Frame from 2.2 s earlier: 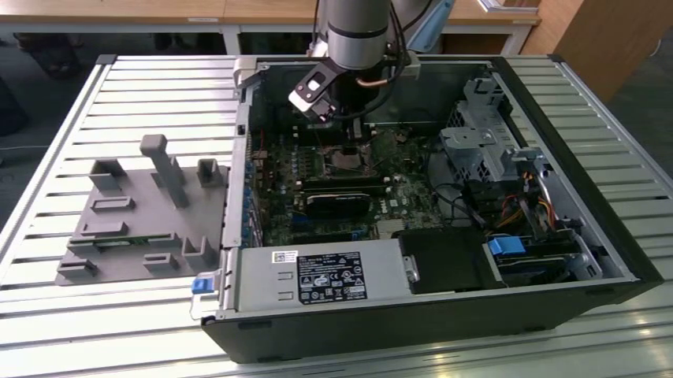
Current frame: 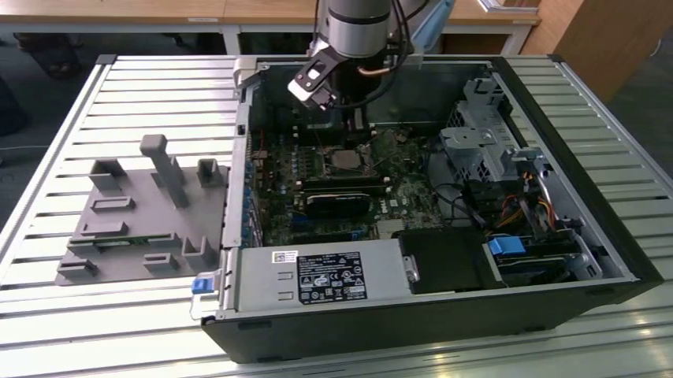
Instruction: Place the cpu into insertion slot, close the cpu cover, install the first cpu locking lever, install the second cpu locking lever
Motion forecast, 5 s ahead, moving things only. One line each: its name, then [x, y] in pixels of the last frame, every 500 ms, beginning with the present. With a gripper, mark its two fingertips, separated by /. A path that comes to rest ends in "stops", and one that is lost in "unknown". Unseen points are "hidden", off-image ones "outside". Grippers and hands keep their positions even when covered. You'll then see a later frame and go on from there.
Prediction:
gripper: [351, 149]/[350, 149] [351, 145]/[351, 144] [352, 141]/[352, 140] [352, 137]/[352, 136] [353, 139]/[352, 138] [354, 142]/[354, 141] [362, 141]/[362, 140] [367, 141]/[367, 140] [367, 140]/[367, 139] [373, 138]/[373, 138] [380, 138]/[380, 137]

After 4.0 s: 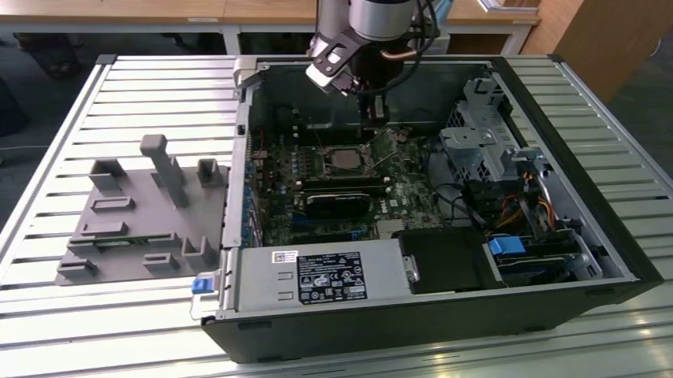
gripper: [367, 140]/[367, 139] [373, 138]/[373, 138] [380, 138]/[380, 137] [383, 137]/[383, 136] [388, 136]/[387, 136] [391, 136]/[391, 135] [395, 137]/[395, 136] [398, 137]/[398, 136] [401, 137]/[401, 136] stops

